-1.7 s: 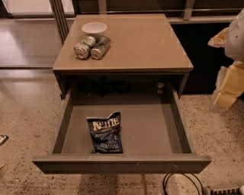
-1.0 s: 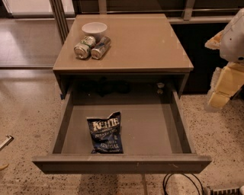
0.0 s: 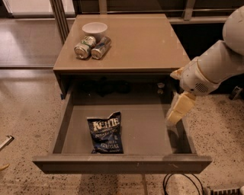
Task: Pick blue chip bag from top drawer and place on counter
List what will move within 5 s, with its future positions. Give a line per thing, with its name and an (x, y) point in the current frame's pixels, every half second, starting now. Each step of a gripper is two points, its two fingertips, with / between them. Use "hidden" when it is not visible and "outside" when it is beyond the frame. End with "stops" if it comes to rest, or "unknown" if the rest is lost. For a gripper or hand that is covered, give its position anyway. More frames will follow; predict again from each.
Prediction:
blue chip bag: (106, 134) (106, 134) (106, 134) (106, 134) (106, 134) (106, 134) (105, 136) (106, 139) (108, 137) (112, 130) (115, 129)
robot gripper: (169, 124)/(171, 75) (145, 134)/(145, 87) (129, 141)/(125, 95) (119, 146)/(110, 102) (115, 149)/(101, 107) (108, 149)/(96, 112) (102, 144)/(94, 121) (98, 137)/(94, 129) (99, 132)/(97, 129) (105, 125)/(104, 122) (108, 124)/(106, 121)

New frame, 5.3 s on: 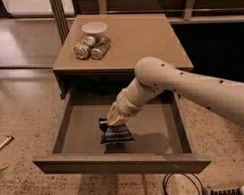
blue chip bag: (116, 129) (117, 130) (118, 130) (118, 129) (117, 128) (117, 128) (117, 129) (116, 130) (116, 132) (118, 129) (124, 120)
robot gripper: (109, 125)/(107, 121) (111, 128)/(108, 121) (114, 131)/(109, 120) (118, 135)/(110, 115) (126, 144)/(109, 102) (125, 145)/(107, 105) (125, 147)/(105, 107) (121, 147)/(104, 112) (116, 144)/(104, 120) (117, 137)/(108, 119) (124, 129)/(116, 111)

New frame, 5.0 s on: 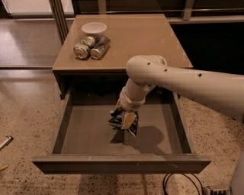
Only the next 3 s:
blue chip bag: (124, 120) (135, 106) (144, 88) (142, 70) (140, 51) (134, 50) (133, 50)
robot gripper: (124, 129)/(116, 111) (134, 114)/(126, 97) (140, 97)/(135, 78) (136, 78)/(134, 62) (131, 59)/(133, 46) (124, 56)/(129, 44) (122, 56)/(128, 44)

